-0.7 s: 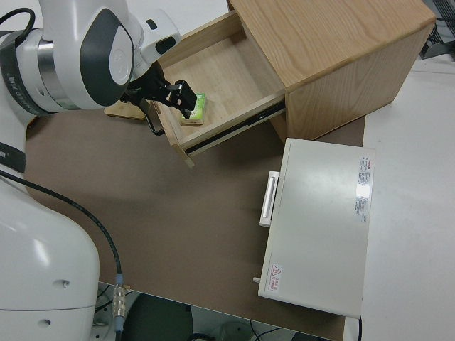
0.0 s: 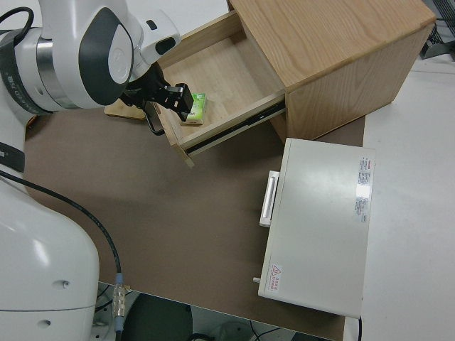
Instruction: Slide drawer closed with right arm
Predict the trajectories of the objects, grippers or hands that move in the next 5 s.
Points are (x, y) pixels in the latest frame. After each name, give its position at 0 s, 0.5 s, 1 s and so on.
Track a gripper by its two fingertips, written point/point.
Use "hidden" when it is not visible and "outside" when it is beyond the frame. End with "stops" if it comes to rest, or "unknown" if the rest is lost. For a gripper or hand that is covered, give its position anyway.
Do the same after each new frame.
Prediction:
wooden drawer with black handle: (212, 88) (212, 88) (212, 88) (212, 88) (212, 88) (212, 88) (212, 88) (212, 88) (212, 88) (212, 88) (221, 84)
small green box: (193, 109) (193, 109) (193, 109) (193, 109) (193, 109) (193, 109) (193, 109) (193, 109) (193, 109) (193, 109) (203, 104)
black robot gripper: (183, 119)/(190, 102) (173, 119)/(184, 101) (157, 122)/(168, 106) (139, 126)/(148, 114) (121, 133)/(131, 123) (103, 140)/(115, 132) (85, 148)/(99, 140) (91, 146)/(106, 138) (101, 143)/(117, 135) (112, 139)/(127, 132) (134, 135)/(150, 127)

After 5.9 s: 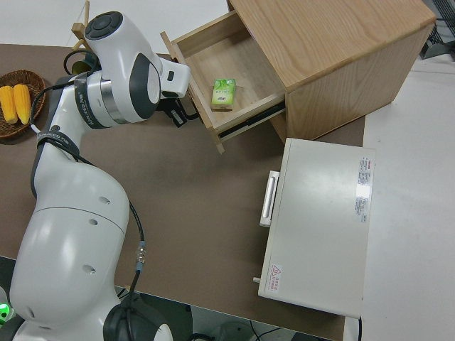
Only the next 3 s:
wooden drawer with black handle: (240, 75) (267, 62) (291, 51) (296, 48) (301, 46) stops
black robot gripper: (178, 126)/(193, 117) (212, 115)/(226, 104) (242, 105)/(254, 92) (247, 103)/(259, 90) (249, 103)/(261, 90) (230, 114)/(239, 101) (210, 125)/(218, 112)

